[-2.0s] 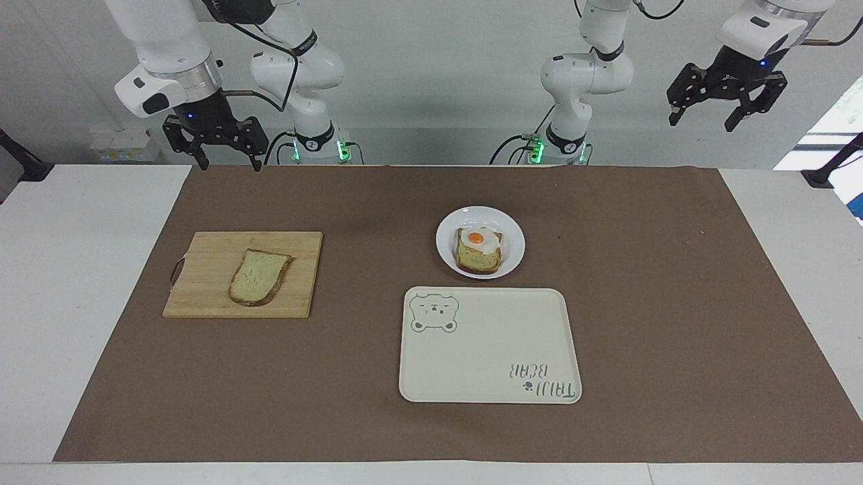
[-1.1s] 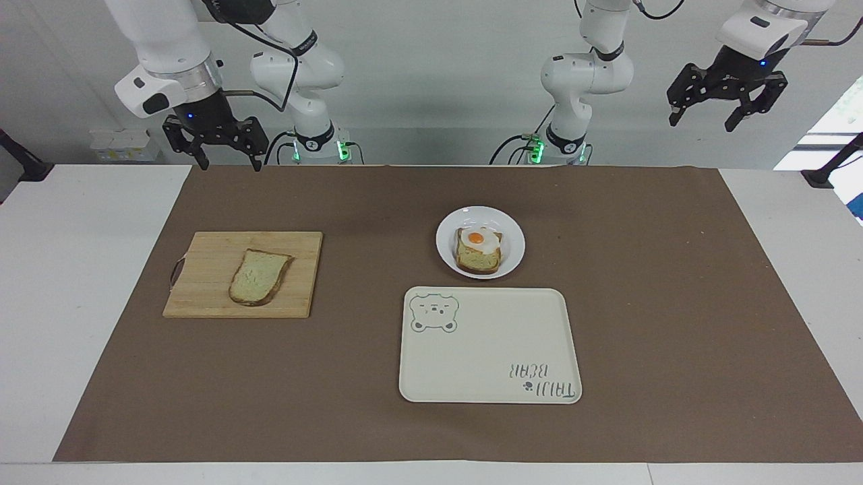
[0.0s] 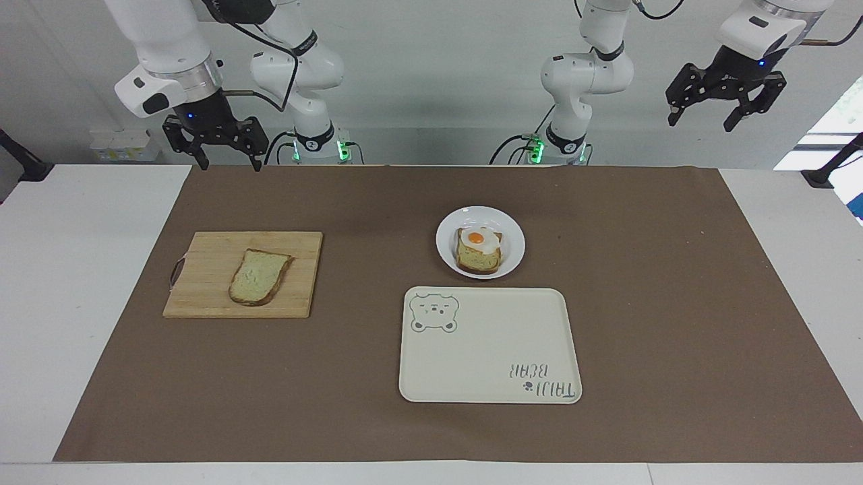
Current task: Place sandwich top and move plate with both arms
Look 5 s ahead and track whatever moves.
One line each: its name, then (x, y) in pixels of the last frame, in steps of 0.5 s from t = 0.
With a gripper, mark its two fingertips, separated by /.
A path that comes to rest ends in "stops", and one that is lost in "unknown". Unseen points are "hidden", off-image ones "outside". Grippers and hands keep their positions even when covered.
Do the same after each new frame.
robot's right gripper: (207, 166)/(256, 167) (207, 166)/(256, 167) (207, 166)/(256, 167) (210, 165)/(260, 166) (208, 166)/(257, 165) (172, 185)/(219, 185) (178, 215)/(220, 215) (191, 248)/(229, 246) (214, 265)/(249, 263) (224, 265)/(256, 264) (227, 269)/(256, 268)

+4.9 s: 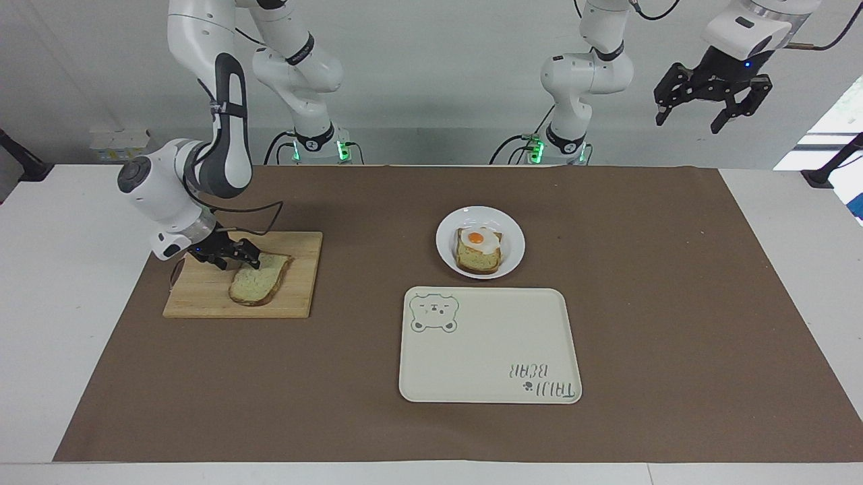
plain bread slice: (259, 278) (259, 278) (258, 278) (254, 275) (251, 261) (248, 228) (248, 210) (298, 206) (355, 202) (430, 210) (467, 215)
robot's right gripper: (226, 268)/(257, 267) (241, 271)/(251, 271) (243, 271)/(246, 271) (234, 269)/(237, 268) (224, 248)/(227, 247) (219, 212)/(222, 211) (255, 201)/(258, 201) (304, 197)/(308, 196) (369, 195)/(373, 194) (417, 205)/(420, 204) (461, 211)/(464, 210)

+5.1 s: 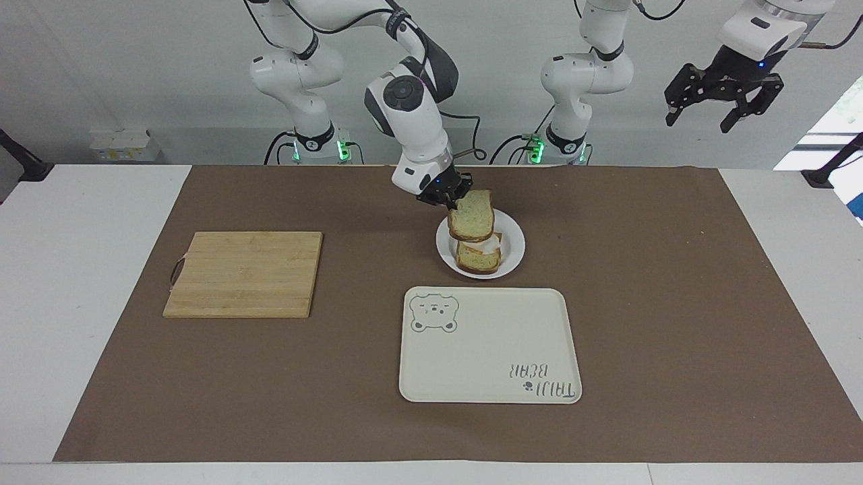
plain bread slice: (471, 216) (484, 232) stops
robot's left gripper: (672, 122)/(723, 127) (672, 122)/(723, 127) (672, 122)/(723, 127) (672, 122)/(723, 127) (672, 122)/(723, 127) (672, 122)/(723, 127) (672, 122)/(723, 127) (671, 122)/(723, 127) (669, 121)/(720, 127) (631, 128)/(676, 140) (562, 182)/(595, 194)
robot's right gripper: (464, 213)/(467, 212) (465, 226)/(468, 225) (465, 231)/(468, 231) (452, 237)/(475, 231) (418, 236)/(455, 227) (361, 218)/(402, 214) (334, 193)/(379, 191) (304, 178)/(351, 178) (239, 157)/(284, 162) (176, 146)/(220, 151) (164, 151)/(212, 155)

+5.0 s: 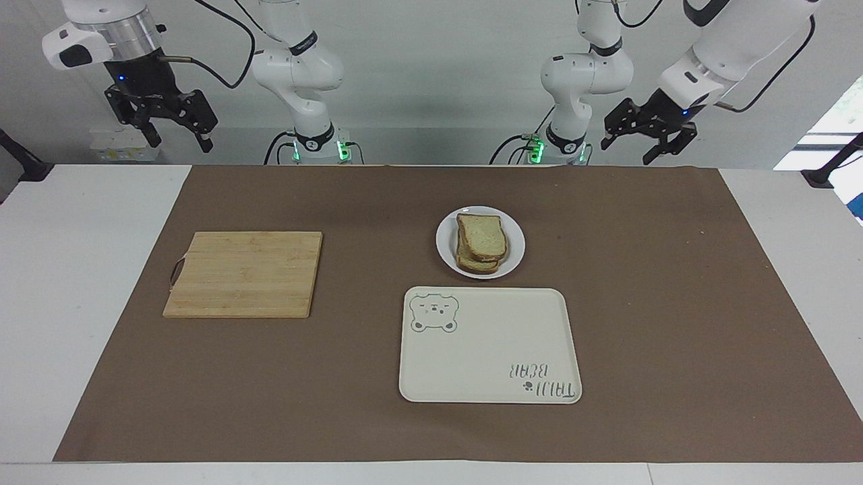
plain bread slice: (483, 237) (483, 237) (483, 237) (483, 238) (489, 248) (508, 285) (505, 327) (494, 338) stops
white round plate: (480, 243) (480, 243) (480, 243) (480, 243) (487, 252) (507, 290) (505, 332) (494, 344) stops
bread slice with fried egg: (479, 251) (479, 251) (479, 251) (479, 251) (486, 262) (507, 302) (505, 344) (494, 356) stops
robot's left gripper: (562, 182)/(594, 195) (528, 212)/(549, 225) (515, 224)/(532, 237) (510, 238)/(516, 243) (519, 245)/(519, 245) (545, 279)/(546, 279) (537, 324)/(537, 325) (523, 325)/(532, 327) (543, 309)/(567, 321) (564, 291)/(597, 309) (614, 234)/(659, 253)
robot's right gripper: (164, 151)/(213, 155) (170, 155)/(218, 159) (174, 156)/(222, 160) (174, 156)/(223, 160) (175, 156)/(223, 160) (169, 156)/(217, 160) (177, 156)/(226, 159) (177, 156)/(225, 159) (181, 151)/(230, 150) (183, 158)/(230, 159) (188, 160)/(236, 161)

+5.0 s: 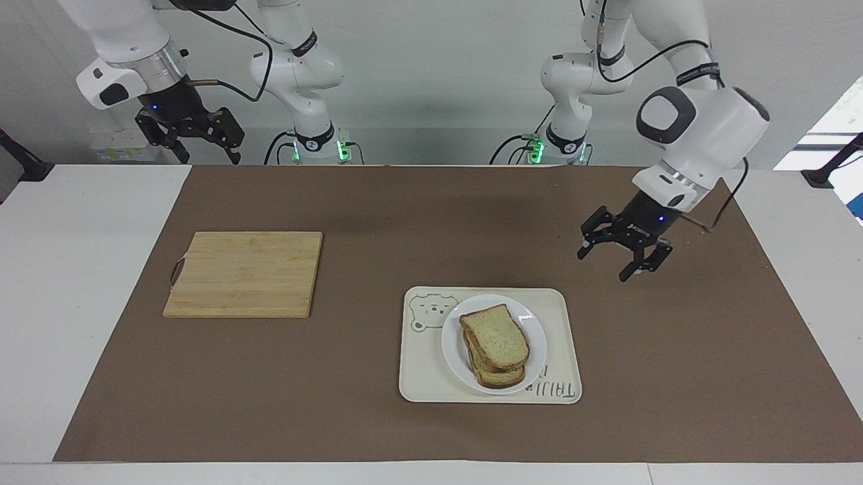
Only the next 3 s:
robot's left gripper: (615, 234)/(660, 252) (661, 160)/(712, 173) (672, 123)/(723, 131) (680, 137)/(731, 144) (673, 125)/(722, 132) (679, 132)/(730, 139) (677, 134)/(727, 141)

